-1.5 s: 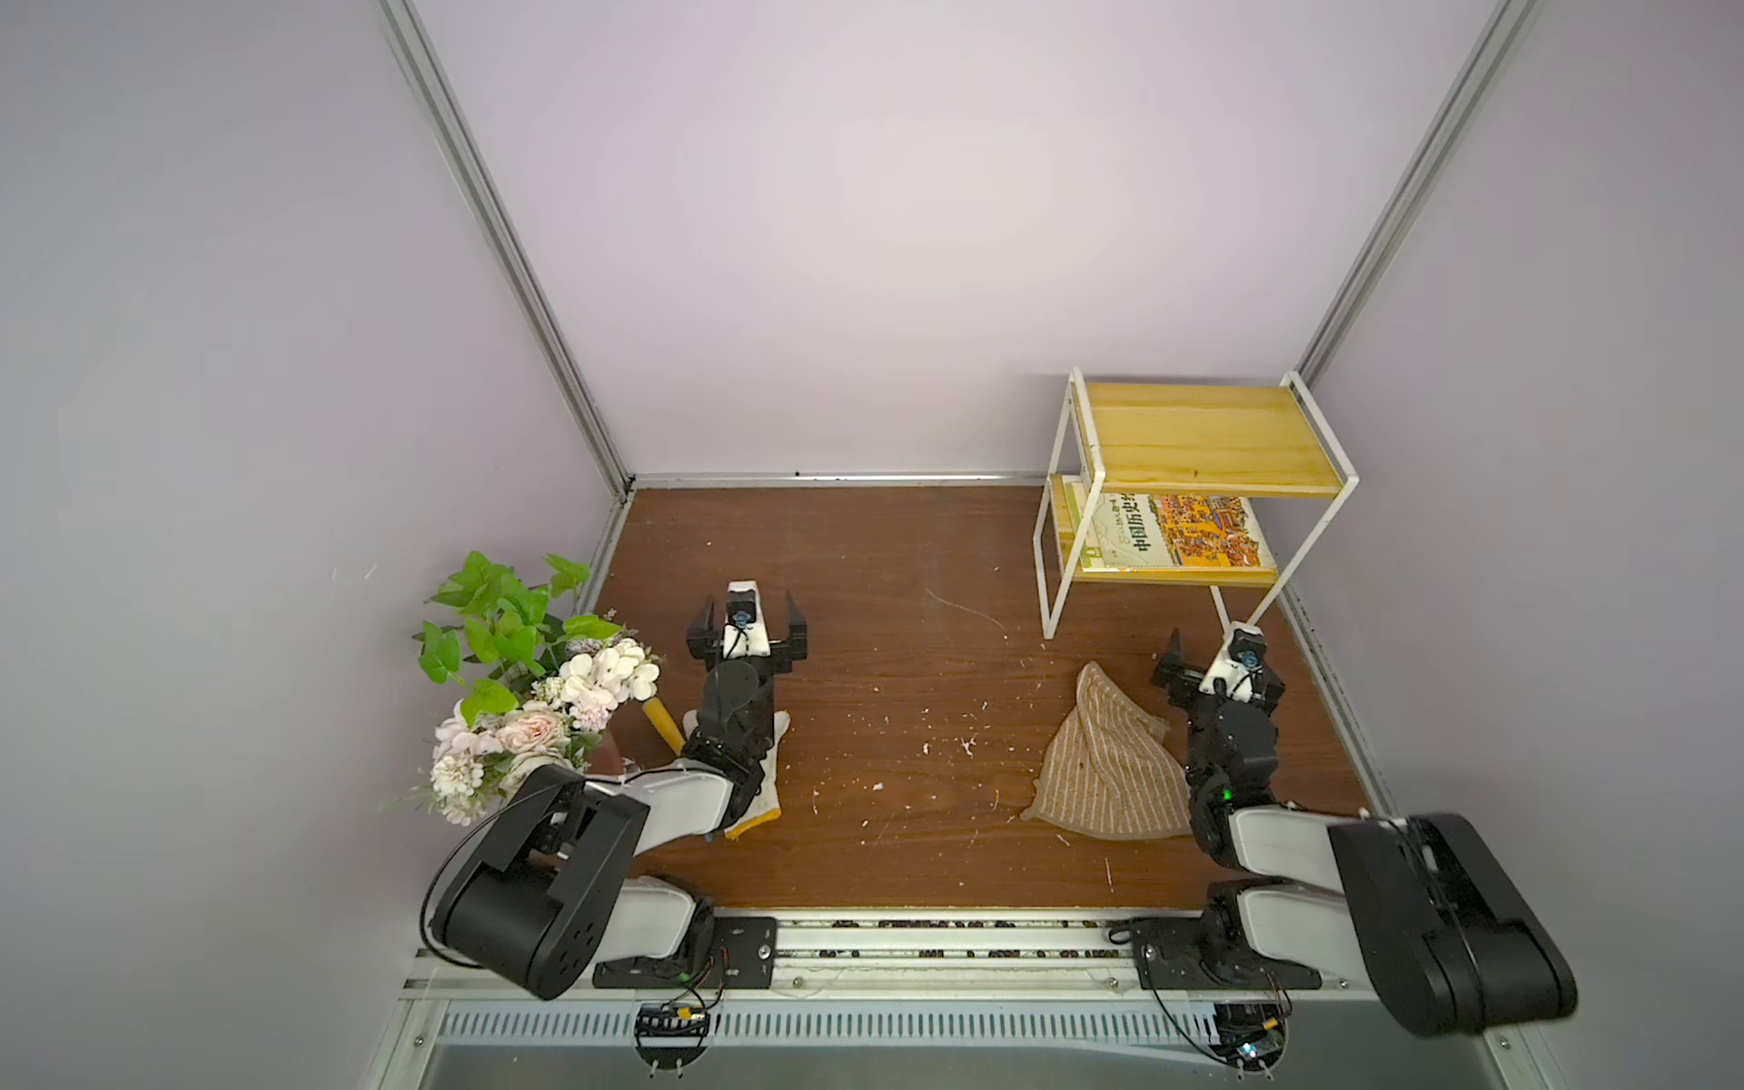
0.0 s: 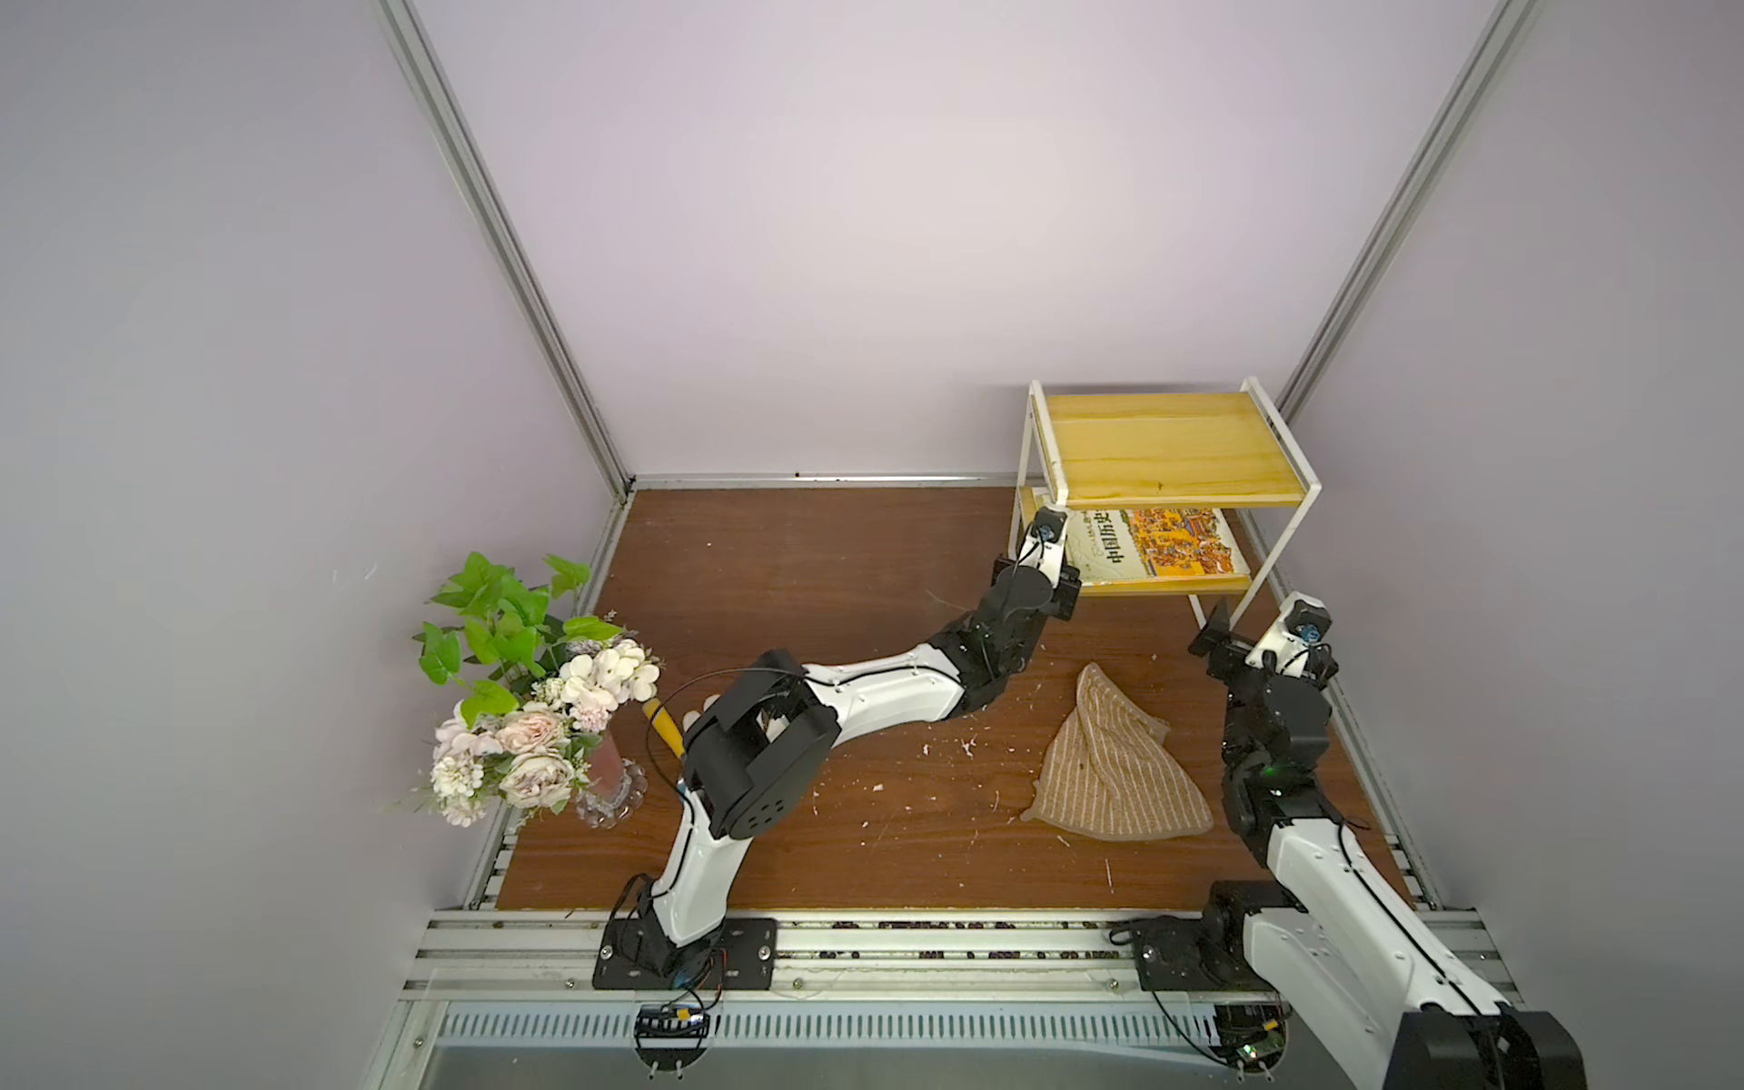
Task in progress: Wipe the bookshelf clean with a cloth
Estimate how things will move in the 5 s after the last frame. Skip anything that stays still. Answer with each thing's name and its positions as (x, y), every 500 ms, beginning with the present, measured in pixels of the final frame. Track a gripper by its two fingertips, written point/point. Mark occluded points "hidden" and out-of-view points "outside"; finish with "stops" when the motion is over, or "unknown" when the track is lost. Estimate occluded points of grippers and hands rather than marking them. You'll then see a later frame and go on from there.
wooden bookshelf with white frame: (1155, 499) (1029, 504) (949, 499) stops
book with colorful cover: (1139, 542) (1023, 554) (951, 550) stops
brown striped cloth: (1115, 768) (1115, 768) (1115, 768) (1111, 768) (1087, 737) (1051, 624) (1036, 640) (1044, 640) (1073, 611) (1067, 623) (1063, 656)
robot's left gripper: (1053, 532)/(1058, 533) (908, 542)/(913, 544) (854, 551)/(859, 553) (863, 553)/(867, 555) (833, 575)/(860, 591) (823, 547)/(857, 559) (839, 550)/(844, 551) (854, 566)/(858, 569) stops
robot's right gripper: (1223, 596)/(1299, 623) (1123, 581)/(1190, 570) (1084, 610)/(1142, 598) (1103, 718)/(1149, 739) (1103, 719)/(1103, 719) (1087, 588)/(1087, 588) (1056, 603)/(1056, 603) (1067, 598)/(1067, 598) (1091, 588)/(1091, 588) (1048, 593)/(1048, 593) (1034, 631)/(1034, 631)

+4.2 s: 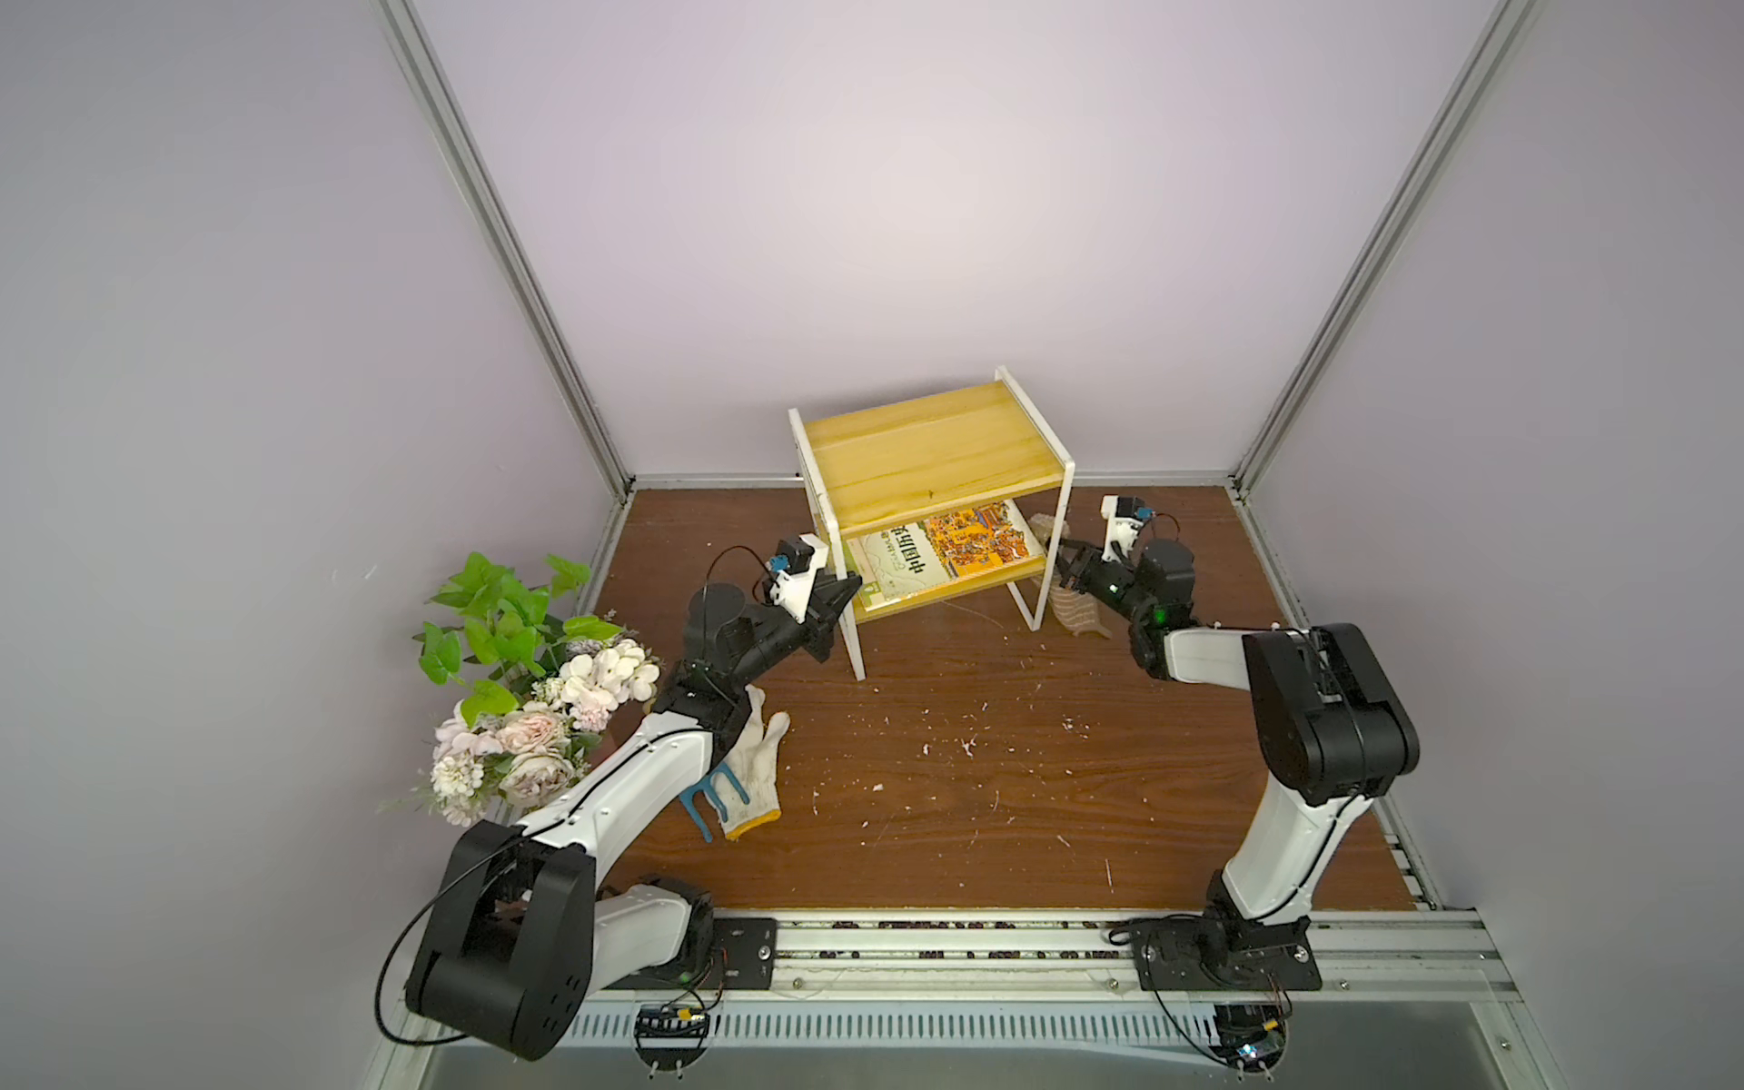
brown striped cloth: (1074, 578) (1063, 654) (1063, 657) (1055, 621) (1052, 668) (1044, 648) (1036, 628) (1029, 616) (1037, 631) (1046, 645) (1044, 668)
robot's left gripper: (855, 576)/(856, 577) (858, 571)/(861, 573) (850, 573)/(863, 583) (829, 586)/(854, 599) (827, 587)/(852, 599) (819, 583)/(846, 593) (811, 579)/(835, 586) (812, 580)/(826, 583) (821, 579)/(831, 582) (831, 573)/(848, 578) (750, 622)/(807, 608)
robot's right gripper: (1051, 541)/(1052, 541) (1035, 624)/(1035, 624) (1078, 606)/(1079, 606) (1035, 575)/(1035, 575) (1033, 639)/(1033, 639) (1032, 594)/(1032, 594) (1018, 550)/(1018, 550) (999, 523)/(999, 523) (1022, 598)/(1022, 598) (1028, 639)/(1028, 639) (1021, 651)/(1021, 651)

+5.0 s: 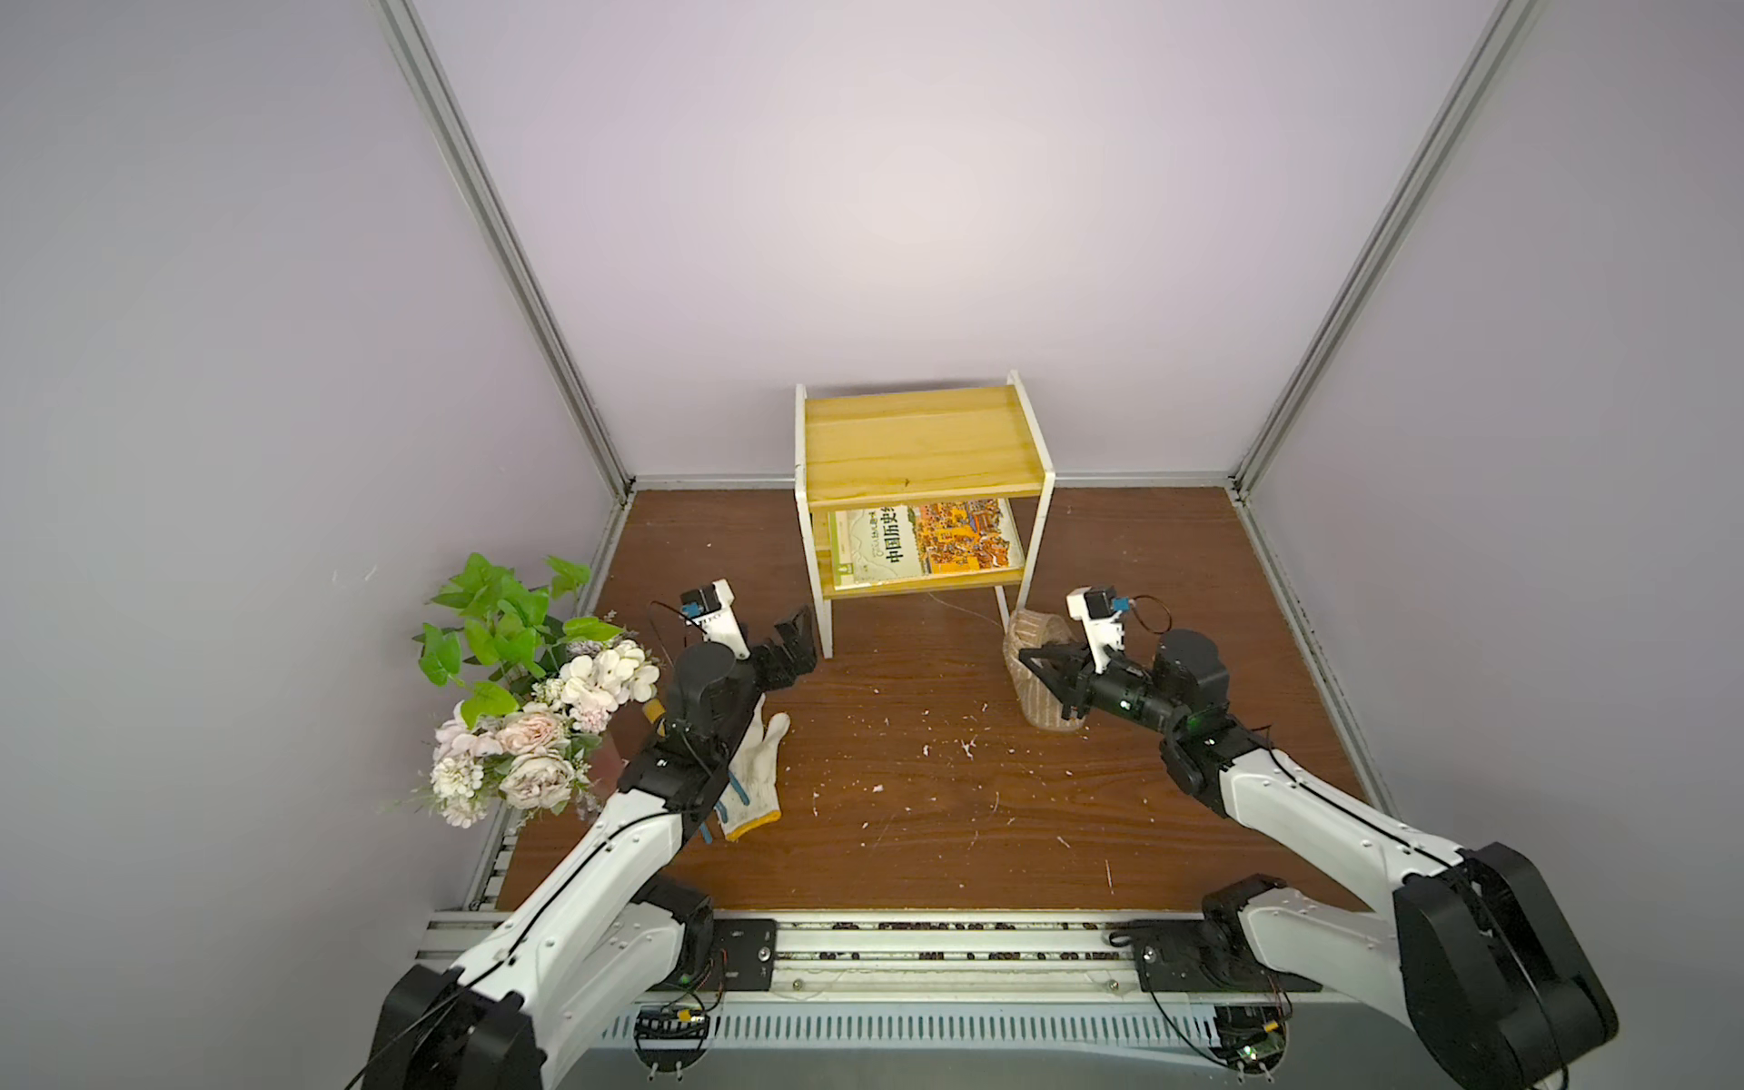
brown striped cloth: (1044, 668) (985, 689) (890, 675) (834, 666) (807, 669) (813, 648) (826, 605) (814, 572) (794, 550) (774, 535) (779, 515)
robot's left gripper: (750, 622)/(807, 608) (941, 668)/(974, 713) (909, 676)/(909, 676) (834, 670)/(834, 669) (809, 660)/(810, 660) (817, 569)/(817, 568) (834, 556)/(834, 556) (826, 603)/(826, 603) (804, 504)/(804, 504) (774, 529)/(775, 529) (788, 433)/(788, 433)
robot's right gripper: (1021, 651)/(1021, 651) (960, 686)/(960, 686) (971, 639)/(997, 617) (1022, 526)/(1068, 515) (1010, 517)/(1052, 503) (1005, 517)/(1037, 502) (999, 517)/(1032, 502) stops

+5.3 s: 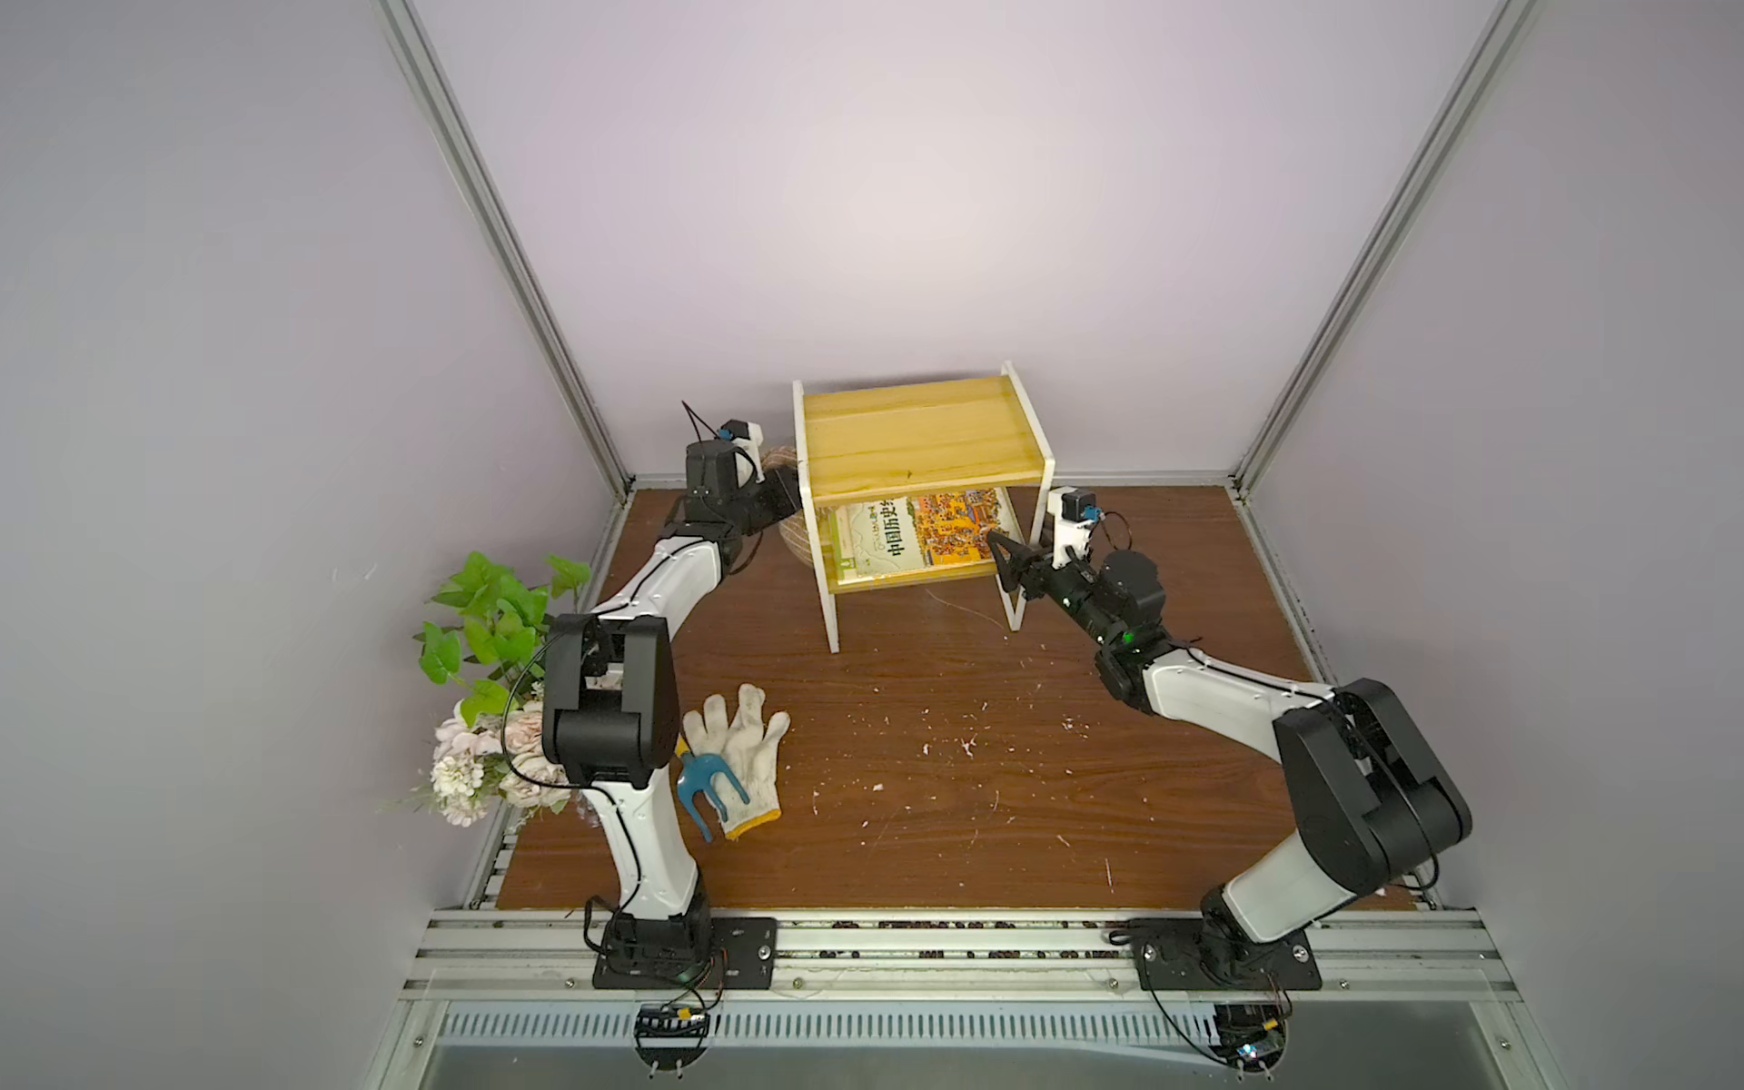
brown striped cloth: (793, 501) (796, 493) (796, 515) (792, 564) (796, 591) (839, 604) (889, 588) (890, 596) (894, 590) (897, 570) (941, 574)
robot's left gripper: (808, 479)/(809, 479) (814, 465)/(815, 465) (812, 486)/(812, 486) (766, 561)/(766, 561) (801, 550)/(802, 550) (839, 541)/(839, 541) (901, 557)/(901, 556) (900, 567)/(900, 567) (904, 569)/(907, 563) (754, 611)/(790, 574) (780, 608)/(827, 580)
robot's right gripper: (990, 533)/(1029, 521) (981, 536)/(1019, 522) (991, 537)/(1030, 523) (996, 539)/(1035, 525) (999, 541)/(1038, 526) (975, 598)/(995, 584) (917, 609)/(911, 601) (912, 598)/(918, 591) (911, 590)/(911, 590) (848, 550)/(849, 549) (951, 589)/(952, 589)

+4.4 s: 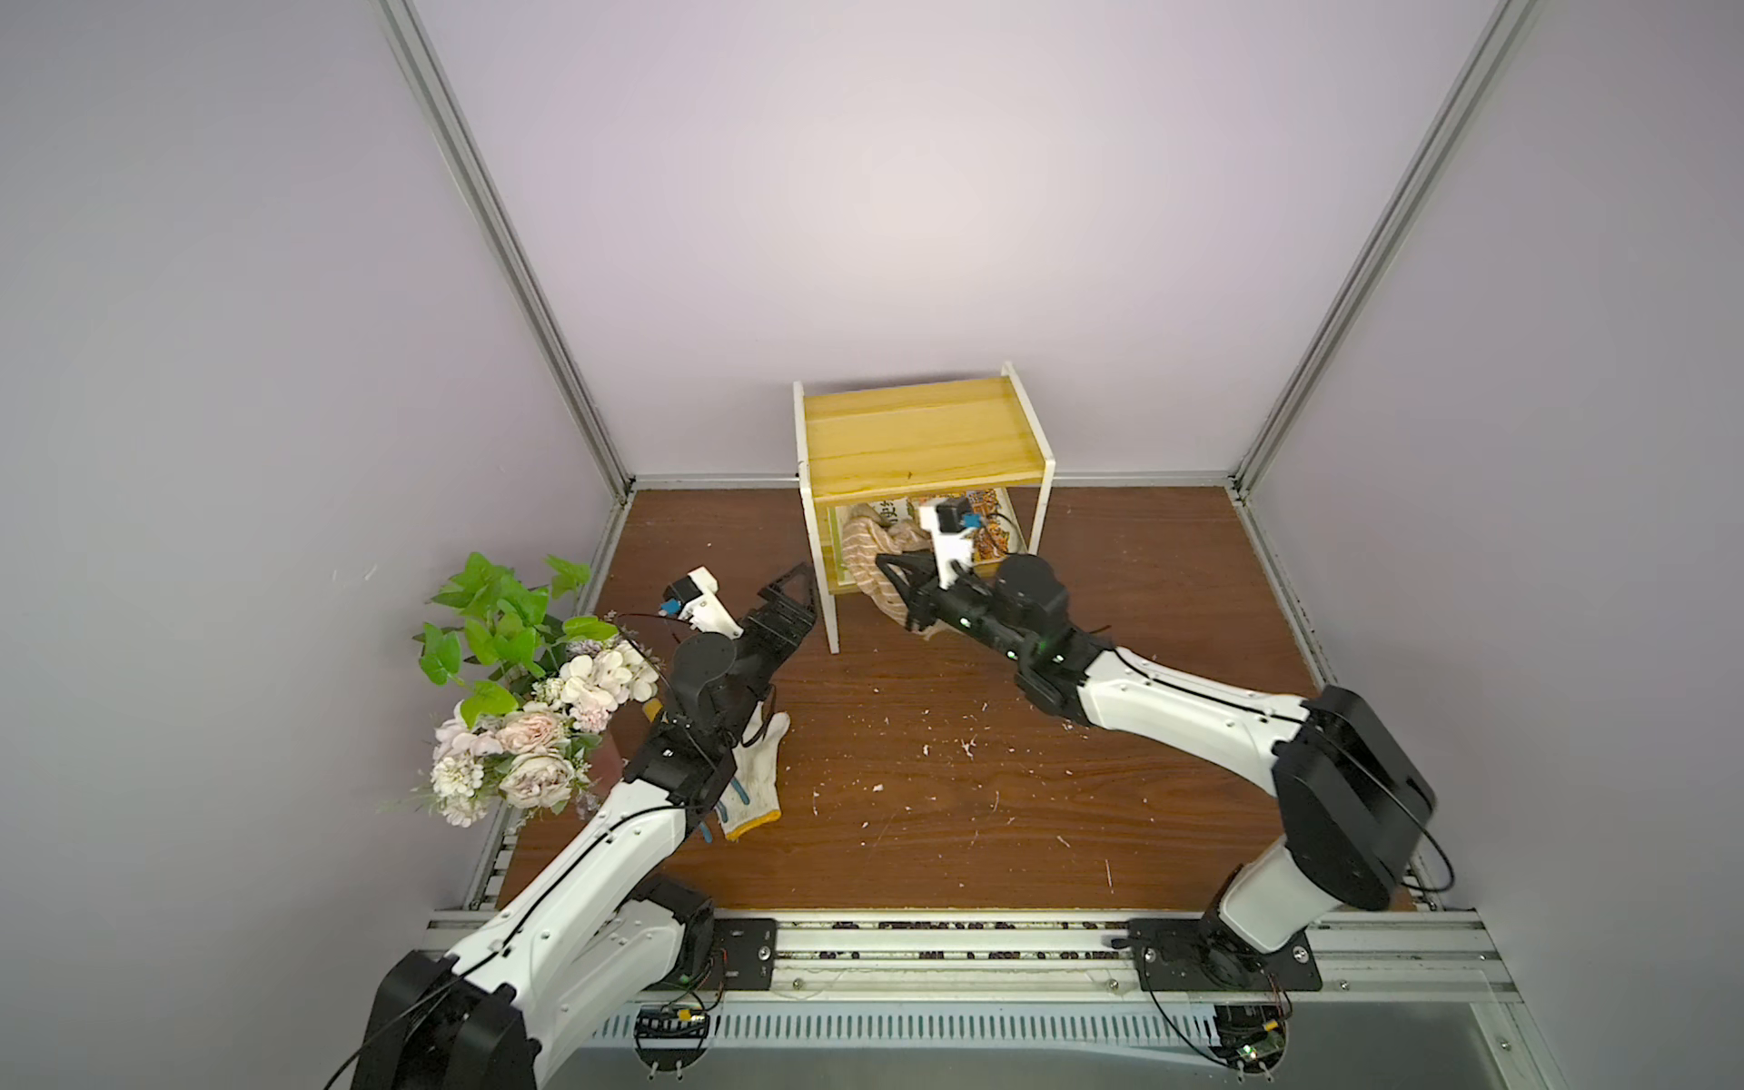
book with colorful cover: (921, 531) (934, 529) (946, 526) (959, 523) (956, 520) (954, 520) (926, 529) (899, 537) stops
brown striped cloth: (888, 570) (932, 573) (976, 577) (1019, 580) (1063, 597) (1074, 594) (1049, 604) (1025, 613) (1038, 590) (1046, 574) (1046, 560)
robot's left gripper: (781, 601)/(810, 567) (770, 618)/(816, 587) (804, 597)/(845, 578) (892, 619)/(926, 612) (968, 592)/(982, 580) (969, 580)/(972, 577) (937, 587)/(937, 587) (920, 604)/(920, 604) (921, 619)/(921, 619) (890, 597)/(899, 597) (877, 646)/(906, 643)
robot's right gripper: (881, 559)/(882, 558) (950, 586)/(951, 585) (953, 604)/(954, 604) (1032, 587)/(1033, 587) (1071, 601)/(1072, 601) (1082, 602)/(1083, 602) (1057, 619)/(1057, 618) (1030, 614)/(1031, 614) (1034, 611)/(1035, 611) (1061, 549)/(1062, 549) (1050, 593)/(1051, 593)

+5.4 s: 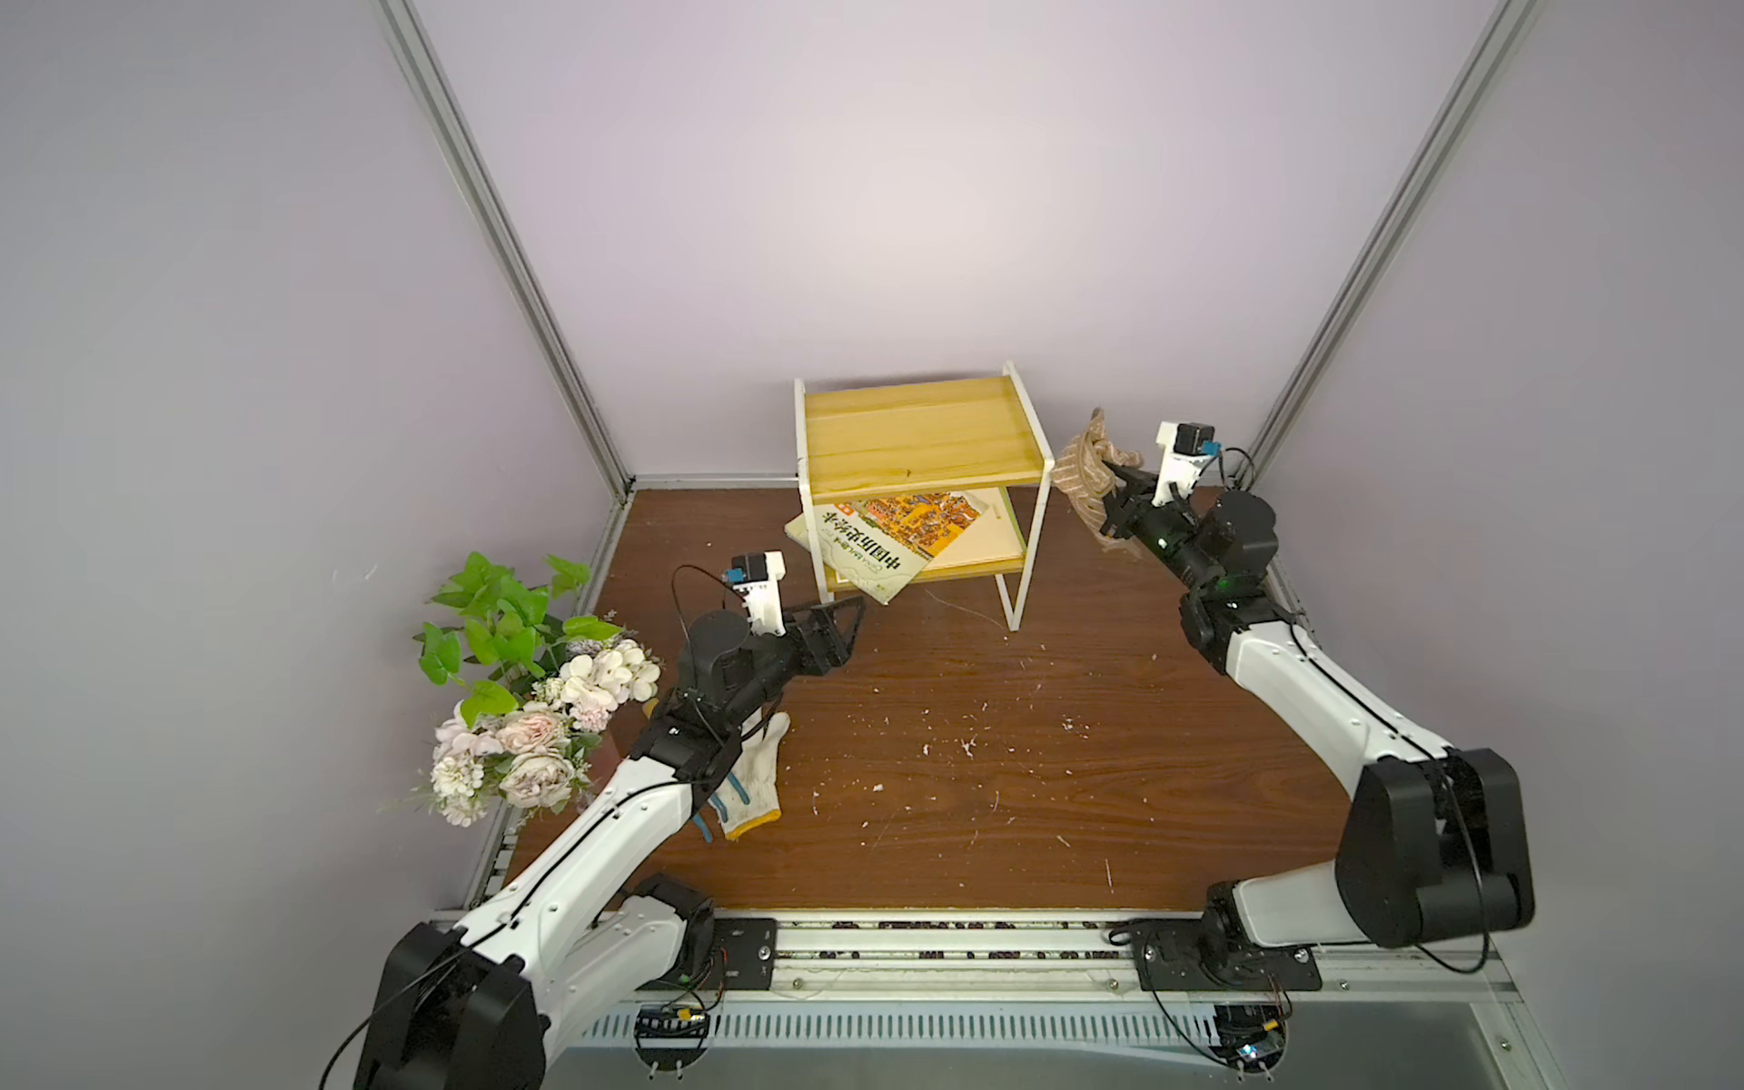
brown striped cloth: (1098, 477) (1067, 498) (1036, 519) (1027, 472) (1024, 409) (1020, 345) (1039, 378) (1039, 427) (1040, 454) (1057, 445) (1007, 406)
robot's left gripper: (822, 603)/(862, 600) (783, 546)/(830, 542) (795, 541)/(837, 540) (797, 541)/(838, 540) (807, 546)/(847, 546) (814, 536)/(845, 537) (822, 539)/(849, 540) (829, 540)/(842, 541) stops
robot's right gripper: (1096, 464)/(1097, 464) (1042, 524)/(1042, 524) (1019, 438)/(1020, 438) (1024, 435)/(1024, 435) (1011, 429)/(1012, 429) (1019, 313)/(1019, 312) (1044, 395)/(1045, 394) (1074, 421)/(1075, 421) (982, 452)/(983, 451) (1068, 413)/(1069, 412) (1026, 412)/(1026, 412)

